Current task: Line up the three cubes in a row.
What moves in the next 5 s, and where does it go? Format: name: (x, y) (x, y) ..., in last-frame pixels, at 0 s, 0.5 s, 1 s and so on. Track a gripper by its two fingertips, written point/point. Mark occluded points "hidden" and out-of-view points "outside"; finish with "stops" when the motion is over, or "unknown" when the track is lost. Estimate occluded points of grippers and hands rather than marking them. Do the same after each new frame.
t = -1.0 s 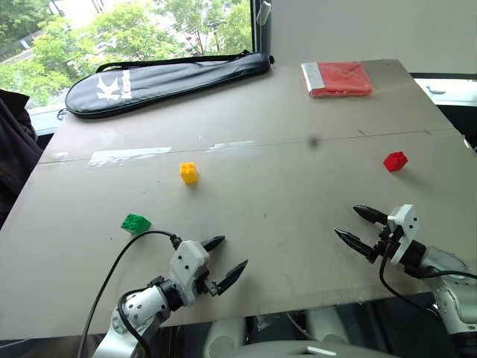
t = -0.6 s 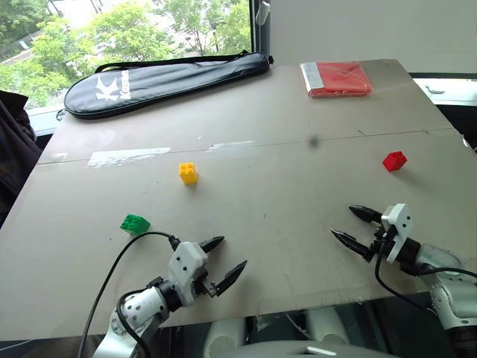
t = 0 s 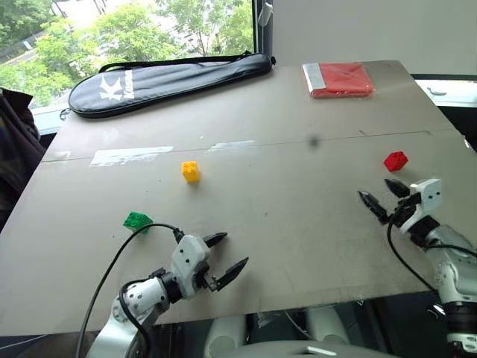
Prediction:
red toy brick: (395, 161) (395, 161) (395, 161) (345, 185) (315, 205) (323, 201) stops
green toy brick: (138, 222) (136, 225) (136, 225) (136, 225) (136, 225) (136, 225) (136, 225) (136, 225) (138, 222) (138, 222) (179, 212)
left gripper: (227, 233)/(249, 257) (264, 196)/(280, 231) (268, 194)/(285, 230) (256, 197)/(271, 232) (249, 201)/(263, 236) (246, 209)/(259, 244) (243, 216)/(259, 250) (174, 198)/(212, 210) (124, 219)/(162, 227) (120, 218)/(154, 221) (172, 211)/(189, 215)
right gripper: (385, 179)/(358, 191) (411, 148)/(387, 144) (402, 157)/(384, 160) (350, 179)/(333, 189) (317, 198)/(305, 213) (319, 192)/(315, 212) (315, 186)/(319, 217) (332, 172)/(334, 210) (328, 175)/(328, 215) (329, 181)/(329, 222) (335, 184)/(332, 223)

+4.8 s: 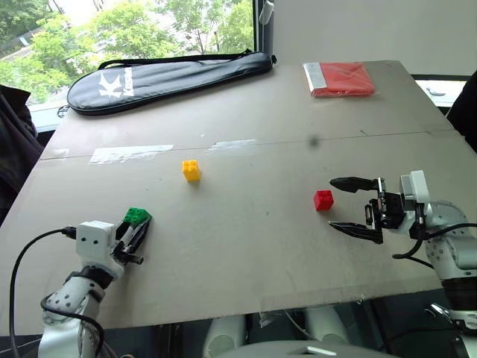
green toy brick: (138, 219) (240, 203) (273, 203) (287, 204) stops
yellow toy brick: (191, 171) (195, 169) (195, 169) (195, 169) (196, 169) (198, 169) (198, 169) (200, 169) (233, 188) (254, 202) (255, 204)
left gripper: (130, 219)/(150, 219) (236, 198)/(248, 210) (271, 196)/(279, 211) (286, 192)/(292, 216) (249, 182)/(265, 207) (214, 175)/(239, 191) (197, 170)/(225, 177) (190, 167)/(215, 167) (229, 183)/(244, 191) (253, 194)/(262, 210) (255, 195)/(262, 213)
right gripper: (329, 181)/(328, 222) (344, 187)/(337, 223) (357, 196)/(346, 230) (364, 200)/(350, 233) (359, 190)/(345, 224) (355, 181)/(341, 215) (354, 178)/(339, 211) (354, 176)/(338, 208) (355, 181)/(340, 213) (357, 190)/(343, 221) (359, 194)/(344, 225)

